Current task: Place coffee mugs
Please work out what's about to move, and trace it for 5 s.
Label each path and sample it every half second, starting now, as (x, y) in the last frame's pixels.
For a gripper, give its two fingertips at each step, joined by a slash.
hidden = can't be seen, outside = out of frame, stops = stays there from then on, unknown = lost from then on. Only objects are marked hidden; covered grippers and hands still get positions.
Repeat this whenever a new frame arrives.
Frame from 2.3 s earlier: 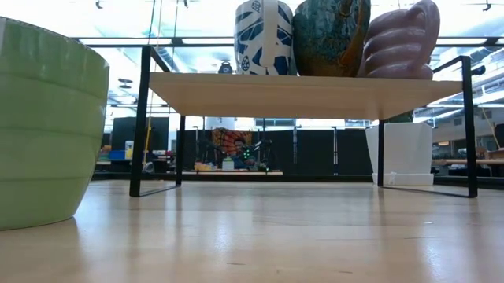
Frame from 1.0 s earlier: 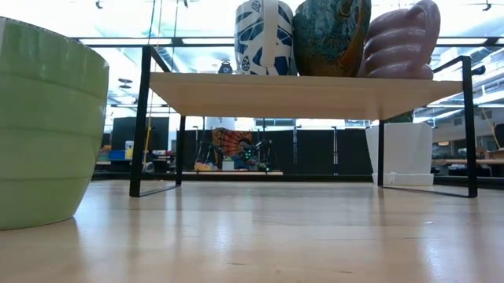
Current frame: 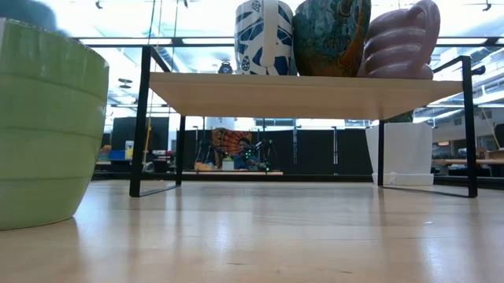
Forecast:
light blue mug: (22, 27) (84, 15) (146, 4) (185, 20) (204, 44) (208, 61) (209, 64) (211, 67) stops
robot's left gripper: outside outside outside (171, 8)/(168, 7) (195, 33)/(193, 32) (195, 58)/(193, 57) (198, 57)/(196, 56) (201, 62)/(199, 60) (203, 61)/(198, 58) (209, 42)/(199, 34) (202, 2)/outside

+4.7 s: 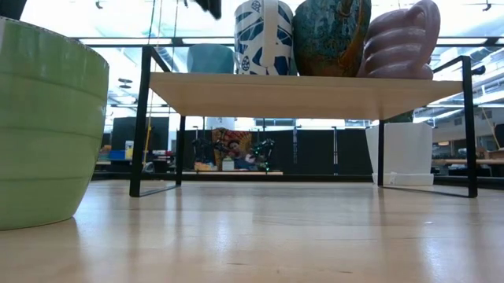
green and white mug: (33, 123) (33, 123) (33, 123) (33, 123) (33, 123) (33, 123) (33, 123) (30, 120) (29, 83) (80, 47) (165, 25)
robot's left gripper: (217, 20)/(206, 13) (199, 29)/(185, 18) (234, 39)/(229, 31) (228, 40)/(222, 33) outside outside outside outside outside outside outside

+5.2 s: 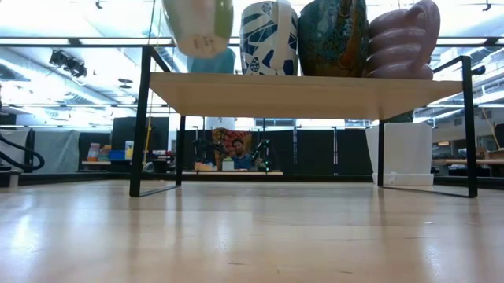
green and white mug: (198, 16) (202, 27) (205, 37) (207, 43) stops
robot's left gripper: outside (173, 7)/(170, 6) (183, 26)/(179, 25) (191, 37)/(179, 33) (190, 23)/(174, 17) outside outside outside outside outside (114, 14)/(106, 2)

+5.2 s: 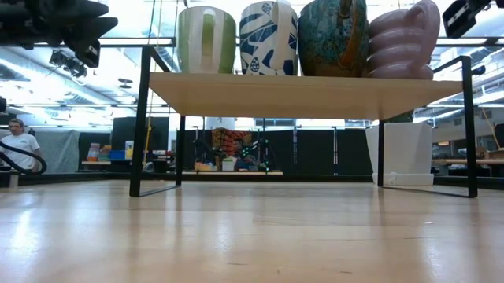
robot's left gripper: (116, 18)/(107, 7) (115, 21)/(104, 11) (114, 23)/(103, 13) (115, 33)/(104, 23) (124, 64)/(116, 56) (125, 74)/(118, 66) stops
robot's right gripper: outside outside outside (453, 23)/(453, 24) (454, 22)/(453, 23) (445, 30)/(444, 30) (438, 31)/(437, 32) stops

